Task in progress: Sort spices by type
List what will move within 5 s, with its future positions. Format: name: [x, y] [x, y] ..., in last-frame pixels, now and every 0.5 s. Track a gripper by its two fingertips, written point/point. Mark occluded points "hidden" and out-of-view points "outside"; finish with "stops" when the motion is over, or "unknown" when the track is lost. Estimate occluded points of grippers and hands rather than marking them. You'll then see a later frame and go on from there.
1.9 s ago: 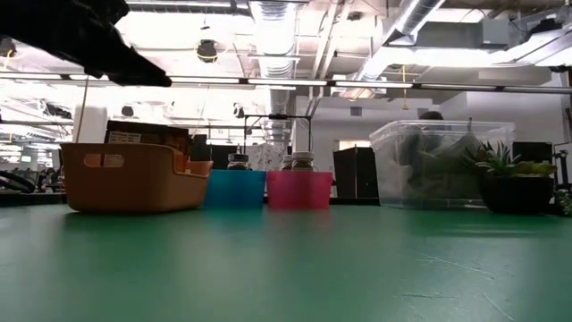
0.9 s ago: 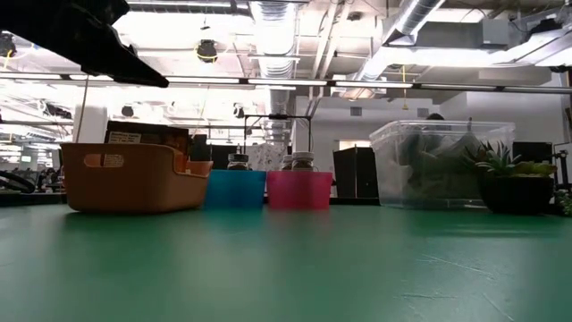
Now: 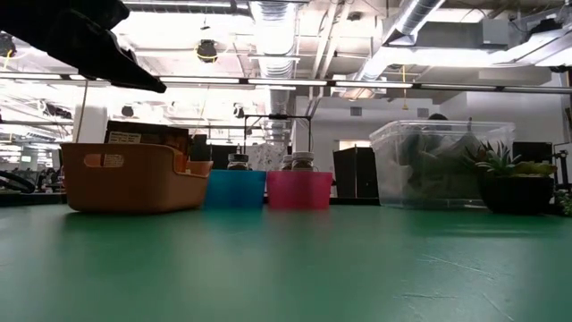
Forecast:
spice jar with green herbs and dark lid: hidden hidden hidden [402, 144] [319, 115] [282, 101] [275, 97] [273, 98] [268, 112] [251, 126] [244, 144]
robot's left gripper: [164, 87]/[157, 83] [163, 90]/[155, 86] [165, 69]/[158, 60] [191, 82]/[188, 75] [250, 77]/[248, 69] [279, 93]/[282, 87] [281, 93]/[282, 88] [282, 91]/[282, 88] [271, 111]/[275, 111] [246, 127]/[254, 126] [243, 149]/[251, 149]
robot's right gripper: outside outside outside/[569, 143] [394, 123]/[391, 130] [305, 81]/[307, 88] [291, 86]/[293, 91] [287, 81]/[289, 85] [289, 75]/[290, 82] [325, 66]/[331, 74] [305, 48]/[316, 60] [302, 35]/[313, 50]

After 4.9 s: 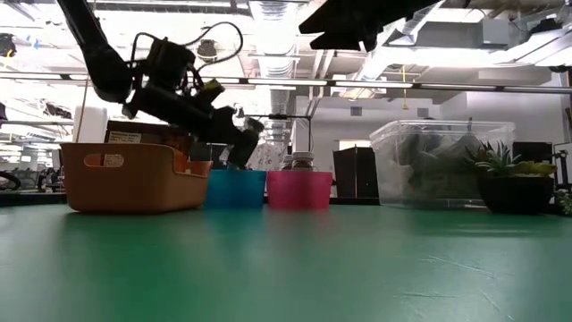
spice jar with green herbs and dark lid: [244, 144] [245, 145] [247, 147] [244, 123] [248, 110] [253, 102] [256, 105] [252, 109] [229, 146] [234, 162] [237, 176]
robot's left gripper: [242, 142]/[250, 142] [246, 156]/[254, 157] [247, 146]/[254, 146] [244, 121]/[252, 122] [250, 108]/[257, 108] [253, 99]/[261, 99] [252, 109]/[262, 109] [216, 77]/[226, 73] [199, 63]/[204, 53] stops
robot's right gripper: [301, 31]/[311, 46] [307, 53]/[317, 65] [278, 87]/[293, 97] [251, 97]/[270, 106] [249, 83]/[269, 95] [250, 77]/[266, 86] [252, 80]/[265, 86] [248, 84]/[261, 90] [221, 121]/[236, 125] [227, 143]/[243, 145] [223, 150]/[240, 153]

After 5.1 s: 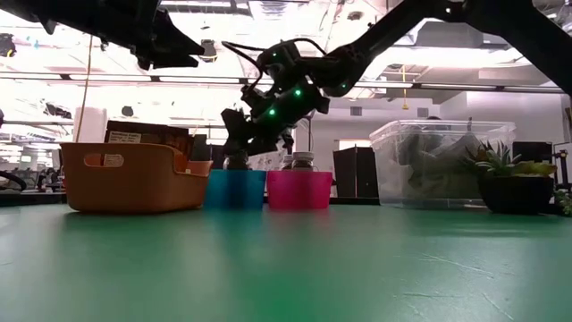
robot's left gripper: [199, 63]/[204, 53] [183, 64]/[185, 55] [162, 69]/[153, 50] [147, 82]/[135, 69] [132, 81]/[110, 70] [127, 84]/[104, 74] stops
robot's right gripper: [223, 151]/[241, 154] [252, 103]/[268, 108] [328, 69]/[337, 83] [414, 44]/[409, 65] [462, 29]/[438, 60] [486, 13]/[452, 52] [486, 69]/[454, 97] [490, 88]/[457, 114] stops

